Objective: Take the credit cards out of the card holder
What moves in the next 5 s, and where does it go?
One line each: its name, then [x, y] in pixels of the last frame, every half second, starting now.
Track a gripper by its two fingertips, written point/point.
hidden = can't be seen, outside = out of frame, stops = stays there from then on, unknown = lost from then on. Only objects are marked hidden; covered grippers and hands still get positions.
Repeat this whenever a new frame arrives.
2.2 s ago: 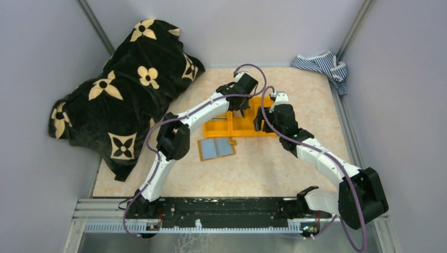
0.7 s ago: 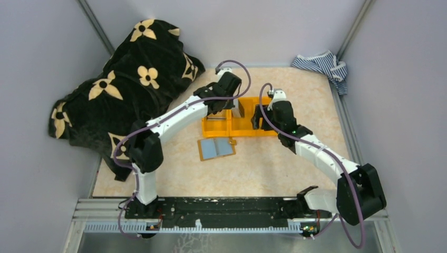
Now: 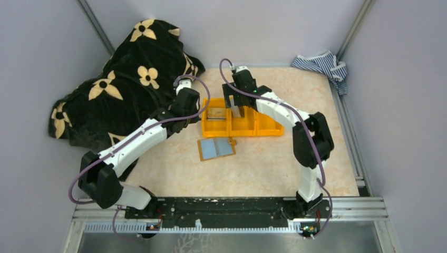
robot's right gripper: [228, 103]/[246, 99] [224, 106]/[242, 102] [223, 110]/[241, 106] [222, 112]/[240, 108] [221, 110]/[238, 106] [219, 107]/[236, 102] [220, 106]/[236, 102] [222, 105]/[234, 102] [222, 105]/[235, 102] [223, 102]/[236, 99] [243, 103]/[245, 103]

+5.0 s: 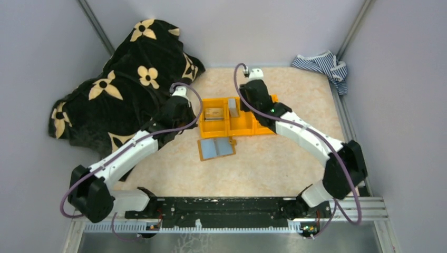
yellow three-compartment bin: [240, 116] [240, 116] [240, 116] [240, 110] [237, 105] stops
grey card: [233, 108] [233, 108] [233, 108] [232, 102] [230, 97] stops
robot's left gripper: [195, 118]/[196, 118] [195, 118]/[196, 118] [193, 117]/[194, 117] [192, 117]/[193, 117] [194, 124]/[197, 124] [190, 143]/[196, 142] [177, 138]/[181, 136] [171, 137]/[175, 136] [171, 137]/[174, 136] [171, 137]/[174, 136] [175, 137]/[178, 135]
robot's right gripper: [241, 100]/[244, 100] [237, 139]/[237, 139] [240, 139]/[240, 139] [239, 130]/[239, 130] [235, 125]/[235, 125] [213, 140]/[221, 136] [201, 147]/[213, 140] [200, 151]/[211, 145] [205, 148]/[205, 148] [208, 147]/[208, 147] [206, 145]/[215, 143]

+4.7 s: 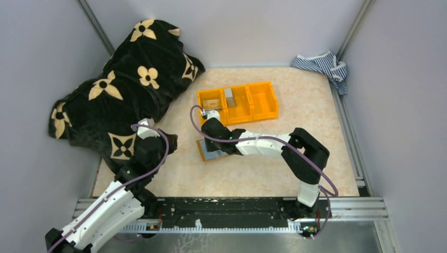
tan card holder with blue sleeves: [214, 147] [216, 149] [217, 150] [217, 150] [215, 150] [211, 148] [210, 155] [211, 156] stops
robot's left gripper: [173, 137]/[176, 135] [177, 136]/[181, 135] [182, 137]/[185, 136] [182, 137]/[185, 135] [182, 136]/[185, 135] [183, 136]/[187, 134] [186, 134]/[189, 133] [187, 133]/[190, 133] [189, 134]/[192, 133] [212, 130]/[214, 130] [211, 136]/[212, 136]
robot's right gripper: [207, 144]/[207, 144] [206, 142]/[217, 139] [216, 146]/[231, 141] [223, 148]/[230, 145] [226, 147]/[226, 147] [218, 145]/[218, 145] [222, 148]/[222, 148] [222, 148]/[222, 148] [216, 155]/[224, 150] [227, 148]/[228, 148] [231, 148]/[231, 148]

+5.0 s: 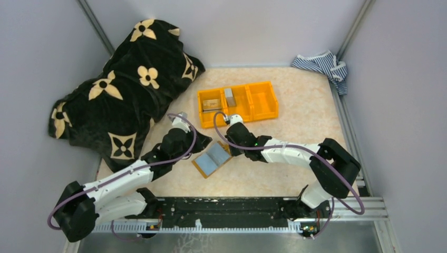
robot's left gripper: [210, 139]/[211, 139] [205, 167]/[206, 166] [200, 172]/[201, 171] [201, 171]/[203, 171] [201, 171]/[202, 171] [201, 171]/[203, 170] [201, 171]/[202, 170] [202, 170]/[203, 170] [199, 170]/[200, 169] [194, 168]/[195, 168] [200, 159]/[201, 158]
robot's right gripper: [230, 148]/[230, 148] [228, 148]/[228, 148] [228, 151]/[228, 151] [229, 153]/[229, 153] [231, 152]/[231, 152] [228, 155]/[228, 155] [226, 157]/[226, 157] [223, 156]/[223, 156] [218, 158]/[218, 158] [214, 164]/[214, 164] [213, 163]/[213, 163]

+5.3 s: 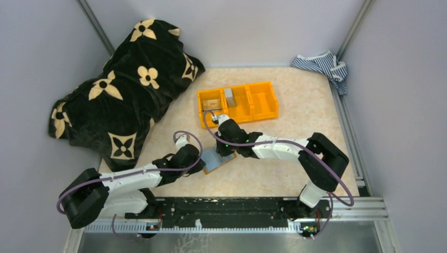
robot's right gripper: [217, 151]/[217, 151] [231, 140]/[231, 140] [238, 148]/[238, 148] [239, 149]/[239, 149] [236, 151]/[236, 151] [234, 153]/[234, 153] [235, 152]/[235, 152] [234, 151]/[234, 151] [230, 153]/[230, 153] [225, 151]/[225, 151] [227, 149]/[227, 149]

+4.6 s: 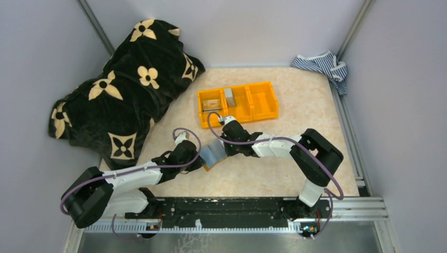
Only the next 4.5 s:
robot's right gripper: [225, 151]/[225, 151] [227, 149]/[227, 149] [231, 146]/[231, 146] [231, 147]/[231, 147] [225, 152]/[225, 152] [223, 151]/[223, 151] [221, 149]/[221, 149] [218, 151]/[218, 151] [222, 146]/[222, 146] [215, 142]/[220, 139]

